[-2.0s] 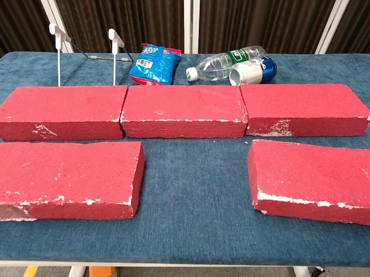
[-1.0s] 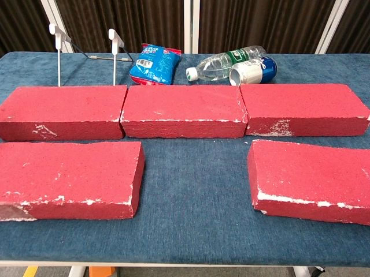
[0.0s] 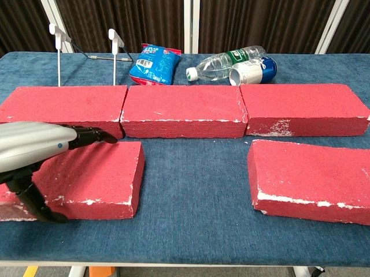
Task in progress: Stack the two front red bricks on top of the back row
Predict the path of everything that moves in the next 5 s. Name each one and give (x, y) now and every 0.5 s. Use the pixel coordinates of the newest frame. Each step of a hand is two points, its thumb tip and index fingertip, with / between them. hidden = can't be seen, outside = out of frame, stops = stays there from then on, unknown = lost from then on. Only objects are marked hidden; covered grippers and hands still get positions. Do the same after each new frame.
red brick with grey patch: (66, 181) (66, 177) (67, 169) (69, 154) (78, 119) (97, 86) (101, 91) (109, 89) (112, 91) stops
left robot hand: (66, 220)/(116, 141) (67, 209)/(109, 134) (66, 203)/(107, 128) (65, 190)/(108, 110) (79, 151)/(117, 79) (107, 109)/(132, 53) (113, 112)/(138, 61) (119, 111)/(147, 61) (121, 113)/(150, 63) stops

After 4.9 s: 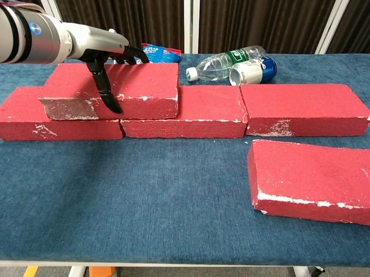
left robot hand: (120, 112)/(148, 63) (119, 115)/(146, 67) (118, 118)/(146, 68) (119, 117)/(148, 67) (121, 114)/(150, 64) (119, 108)/(149, 56) (52, 75)/(39, 41) outside outside outside outside
right robot hand: outside outside outside outside outside outside outside (369, 193)/(345, 114) (369, 209)/(331, 126) (367, 215)/(322, 132) (356, 214)/(312, 135)

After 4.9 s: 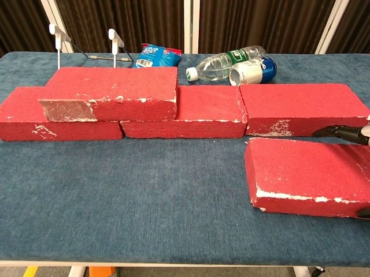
red brick with white chipped edge: (313, 178) (312, 177) (311, 174) (312, 151) (307, 69) (288, 61) (272, 77) (260, 83) (252, 90) (247, 91) (243, 92)
right robot hand: (358, 214)/(314, 134) (349, 214)/(306, 138) (345, 210)/(304, 132) (353, 190)/(309, 106) (339, 102)/(301, 25) (303, 86)/(265, 23) (286, 99)/(249, 44) (273, 104)/(238, 51) (265, 111)/(232, 58) (260, 112)/(227, 59) (256, 113)/(224, 61)

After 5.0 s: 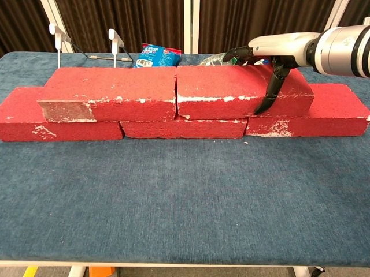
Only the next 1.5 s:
right robot hand: (256, 113)/(224, 61) (254, 114)/(222, 62) (256, 114)/(224, 62) (280, 93)/(246, 33)

